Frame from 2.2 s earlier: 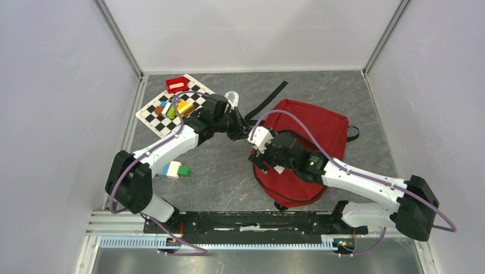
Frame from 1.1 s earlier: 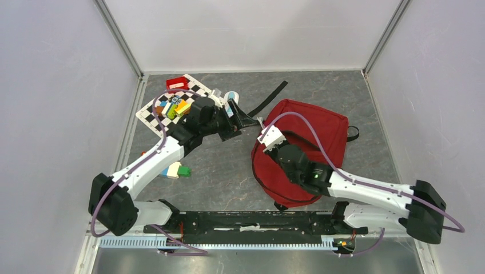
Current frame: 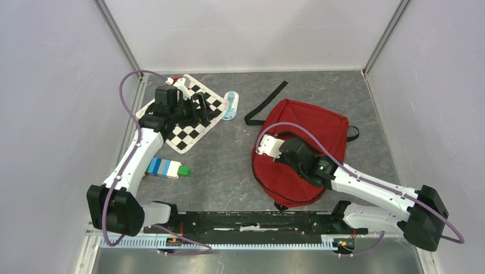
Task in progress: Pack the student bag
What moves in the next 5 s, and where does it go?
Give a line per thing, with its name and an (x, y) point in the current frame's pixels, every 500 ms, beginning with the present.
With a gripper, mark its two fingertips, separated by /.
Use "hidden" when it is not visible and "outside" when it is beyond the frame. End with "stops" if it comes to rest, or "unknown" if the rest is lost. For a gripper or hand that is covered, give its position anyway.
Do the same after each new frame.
robot's right gripper: (289, 147)/(289, 147) (303, 148)/(303, 148) (301, 151)/(304, 146) (294, 154)/(298, 148) (296, 151)/(296, 151) (296, 147)/(296, 147) (293, 142)/(293, 142) (301, 134)/(301, 134) (293, 135)/(301, 123) (287, 139)/(300, 123) (291, 142)/(305, 125)

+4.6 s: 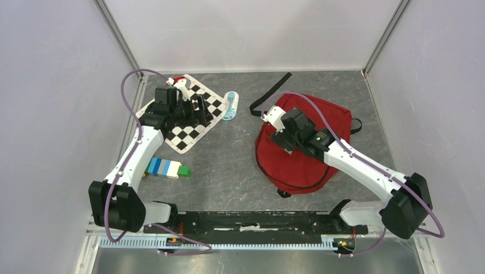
robot's left gripper: (194, 119)/(212, 117) (195, 119)/(213, 117) (195, 119)/(213, 117) (195, 120)/(213, 118) (195, 120)/(213, 118) (195, 121)/(213, 118) (210, 115)/(228, 113) (222, 87)/(239, 85) (221, 98)/(235, 98) (228, 101)/(240, 102) (232, 101)/(236, 102)
robot's right gripper: (288, 140)/(301, 124) (291, 142)/(304, 126) (294, 141)/(307, 125) (299, 135)/(311, 119) (303, 127)/(315, 112) (293, 126)/(309, 111) (287, 123)/(307, 111) (307, 104)/(331, 102) (308, 105)/(330, 106) stops

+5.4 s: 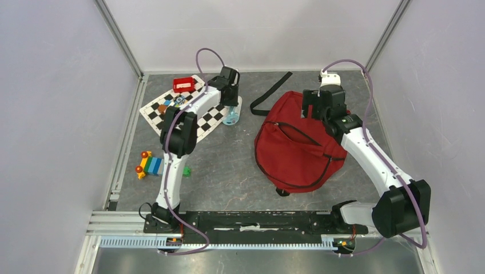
blue and white blister pack: (233, 111) (236, 118) (238, 122) (239, 121) (247, 115) (257, 107) (267, 100) (265, 118) (266, 128) (260, 127) (259, 127)
checkered mat: (186, 113) (193, 117) (195, 118) stops
small red box: (183, 85) (196, 87) stops
pile of small colorful items: (177, 107) (184, 110) (186, 110) (187, 111) (187, 111) (187, 111) (187, 111) hidden (187, 111) stops
robot's left gripper: (233, 105)/(237, 105) (238, 112)/(242, 112) (239, 118)/(243, 118) (240, 115)/(244, 115) (240, 113)/(244, 113) (230, 102)/(246, 100) (236, 111)/(248, 109) (247, 116)/(252, 118) (258, 132)/(259, 132) (255, 134)/(255, 134) (252, 126)/(252, 126)
robot's right gripper: (306, 108)/(328, 108) (280, 101)/(298, 98) (253, 105)/(264, 107) (248, 105)/(253, 107) (246, 103)/(246, 103) (255, 87)/(255, 87) (276, 81)/(276, 81) (273, 100)/(273, 100) (272, 107)/(272, 107) (278, 119)/(289, 112) (292, 133)/(308, 122)

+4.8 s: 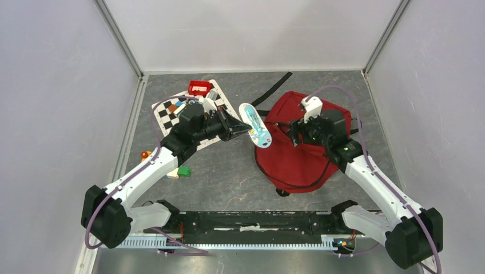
blue and white blister pack: (255, 125) (263, 130) (283, 136) (294, 139) (297, 129) (298, 126) (296, 125) (294, 123) hidden hidden hidden
robot's left gripper: (252, 127)/(252, 127) (259, 130)/(259, 130) (282, 134)/(282, 134) (292, 140)/(292, 140) (295, 127)/(295, 127) (295, 125)/(295, 125) (294, 124)/(294, 124) (298, 122)/(298, 122) (295, 125)/(303, 117) (254, 129)/(269, 118) (237, 158)/(251, 146)
robot's right gripper: (287, 132)/(303, 123) (295, 134)/(309, 124) (310, 122)/(310, 122) (307, 117)/(307, 117) (304, 117)/(304, 117) (307, 117)/(307, 117) (305, 119)/(305, 119) (299, 114)/(299, 114) (300, 113)/(300, 113) (292, 110)/(309, 103) (274, 137)/(289, 125)

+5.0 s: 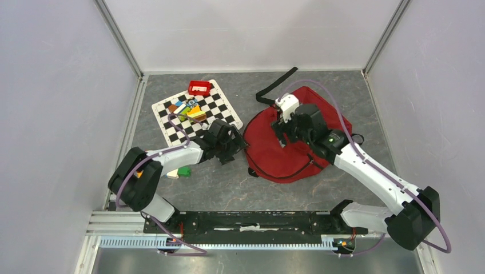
red backpack: (297, 136) (302, 130) (313, 123) (320, 109) (318, 103) (287, 114) (269, 111) (264, 96) (262, 93) (252, 92) (250, 94)
blue and white blister pack: hidden (292, 120) (307, 111) hidden hidden (278, 143) (278, 143) (278, 143) hidden (278, 143) (279, 143)
robot's left gripper: (235, 158)/(250, 146) (266, 127)/(266, 127) (287, 108)/(287, 108) (317, 71)/(317, 71) (300, 75)/(300, 75) (267, 80)/(267, 80) (266, 78)/(266, 78) (262, 55)/(262, 55) (256, 44)/(256, 44) (233, 46)/(233, 46) (233, 49)/(233, 49)
robot's right gripper: (276, 134)/(292, 122) (264, 155)/(277, 140) (278, 133)/(289, 126) (318, 94)/(318, 94) (308, 94)/(308, 94) (268, 102)/(268, 102) (259, 107)/(268, 100) (240, 141)/(250, 122) (254, 167)/(261, 151) (271, 149)/(278, 139) (279, 149)/(283, 144)

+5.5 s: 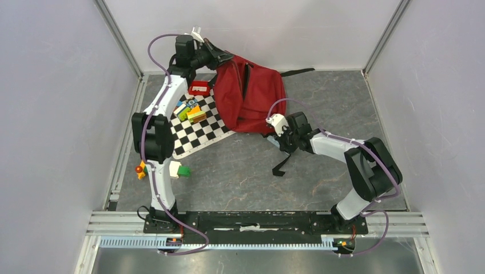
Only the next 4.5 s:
red backpack: (249, 96) (262, 112) (271, 123) (271, 129) (271, 135) (269, 139) stops
blue and white blister pack: (280, 144) (288, 122) (288, 110) (275, 114) (263, 119) hidden hidden hidden (259, 131) (256, 132)
robot's left gripper: (234, 56)/(234, 56) (253, 79)/(253, 79) (265, 119)/(269, 116) (218, 139)/(237, 133) (229, 122)/(248, 118) (226, 154)/(243, 154) (229, 139)/(247, 136) (225, 133)/(242, 126) (224, 127)/(239, 119) (217, 128)/(232, 119)
robot's right gripper: (283, 147)/(283, 146) (295, 128)/(295, 128) (288, 113)/(288, 113) (267, 130)/(267, 130) (271, 124)/(271, 124) (273, 132)/(273, 132) (269, 139)/(269, 139) (269, 138)/(269, 137) (263, 127)/(267, 120) (255, 123)/(264, 113)

